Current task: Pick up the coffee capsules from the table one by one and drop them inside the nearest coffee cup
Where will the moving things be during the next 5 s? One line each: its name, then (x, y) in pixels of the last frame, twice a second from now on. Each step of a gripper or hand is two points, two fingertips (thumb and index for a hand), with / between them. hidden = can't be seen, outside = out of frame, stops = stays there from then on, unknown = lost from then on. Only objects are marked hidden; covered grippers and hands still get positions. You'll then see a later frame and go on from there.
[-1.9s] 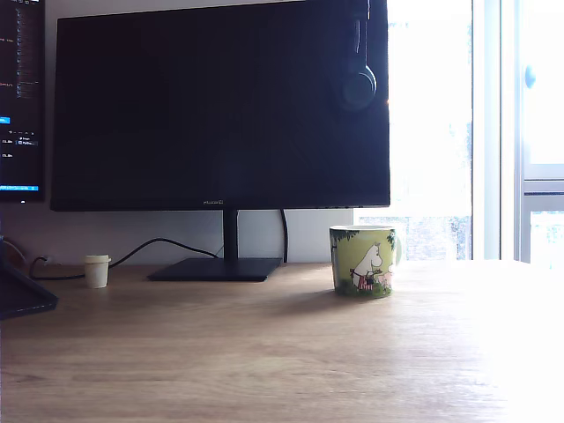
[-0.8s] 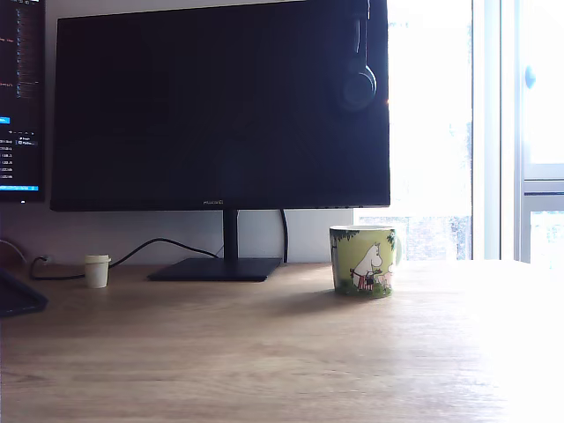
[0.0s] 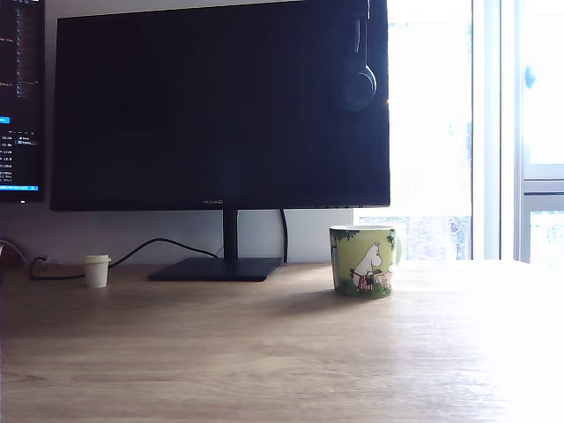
gripper: outside (12, 279)/(15, 279) (22, 260)/(51, 259) outside/(54, 259) outside/(40, 270) (1, 277)/(58, 276) (13, 268)/(67, 268) (40, 249)/(90, 248) (57, 274)/(103, 273) (70, 276)/(114, 275) (72, 278)/(116, 276)

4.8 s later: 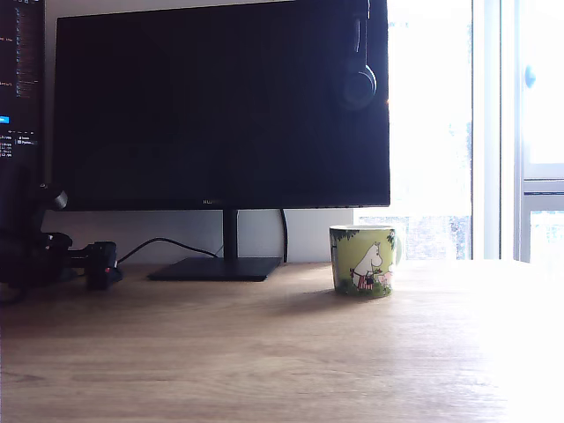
cream coffee capsule: hidden hidden (97, 271) (97, 271) hidden (123, 223) (177, 203) (246, 197) (265, 191) (270, 182) (281, 163)
gripper: (70, 277)/(114, 276) (74, 278)/(113, 277) (86, 280)/(101, 280) (87, 282)/(101, 281) (102, 270)/(115, 269) (123, 242)/(135, 241) (184, 215)/(196, 213) (261, 217)/(276, 214) (268, 218)/(283, 215) (266, 229)/(280, 226) (284, 178)/(299, 173)

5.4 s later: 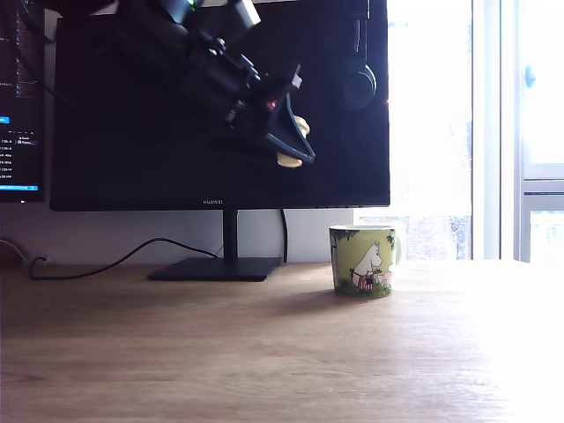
cream coffee capsule: (293, 142) (316, 152) (344, 185) (351, 198) hidden hidden hidden hidden hidden hidden hidden
gripper: (299, 162)/(313, 157) (322, 172)/(337, 168) (349, 208)/(365, 205) (354, 218)/(369, 216) (354, 224)/(370, 223) (355, 220)/(372, 218) (346, 219)/(384, 214) (344, 225)/(382, 221) (353, 229)/(368, 227) (323, 148)/(323, 148) (241, 156)/(241, 156)

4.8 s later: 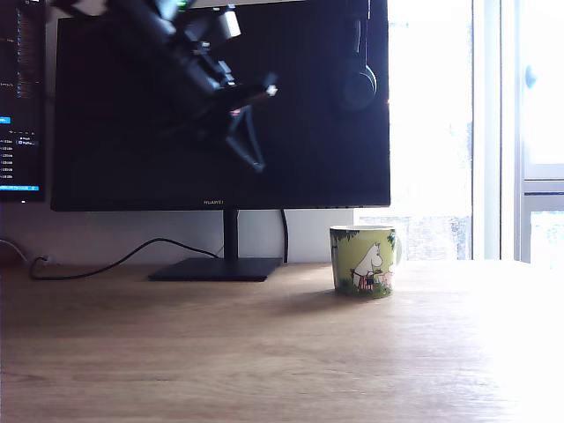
dark teal coffee capsule: hidden hidden (423, 381) (285, 302) (265, 292) (258, 292) (259, 292) (264, 292) stops
human hand: outside outside (458, 405)/(374, 361) (174, 158)/(289, 215) outside outside outside outside outside outside outside
gripper: (259, 167)/(259, 167) (203, 192)/(203, 192) (145, 212)/(146, 212) (124, 227)/(124, 227) (133, 222)/(133, 222) (136, 218)/(137, 217) (170, 202)/(200, 191) (187, 212)/(244, 197) (216, 236)/(271, 226) (214, 272)/(270, 267) (211, 291)/(267, 288)

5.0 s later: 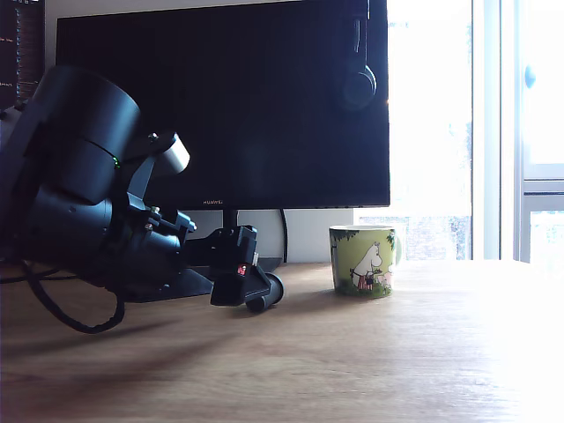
dark teal coffee capsule: (265, 292) (264, 292) (266, 291) (267, 291) (267, 264) (265, 219) (263, 194) (263, 195) (281, 176) (312, 155) (338, 172)
gripper: (211, 290)/(267, 288) (235, 270)/(290, 265) (243, 294)/(296, 292) (254, 304)/(286, 302) (267, 305)/(285, 304) (266, 232)/(284, 231) (263, 197)/(281, 194) (264, 199)/(281, 196) (284, 152)/(302, 147) (314, 168)/(331, 163) (340, 203)/(356, 200)

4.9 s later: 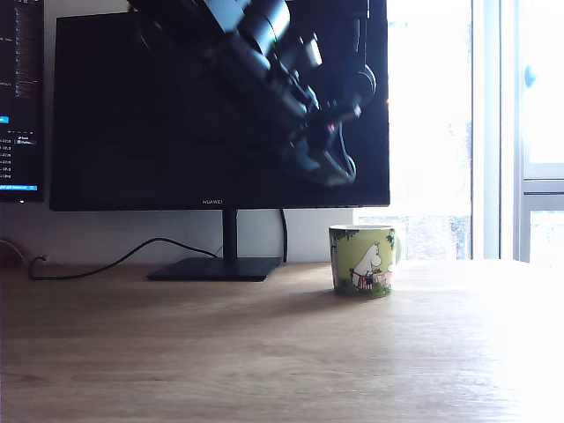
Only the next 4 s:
dark teal coffee capsule: (336, 169) (345, 179) (354, 189) hidden hidden hidden hidden hidden hidden
gripper: (337, 181)/(353, 177) (345, 208)/(361, 205) (356, 201)/(372, 197) (355, 196)/(389, 187) (351, 210)/(384, 201) (333, 162)/(343, 158) (238, 141)/(238, 140) (76, 149)/(76, 149) outside

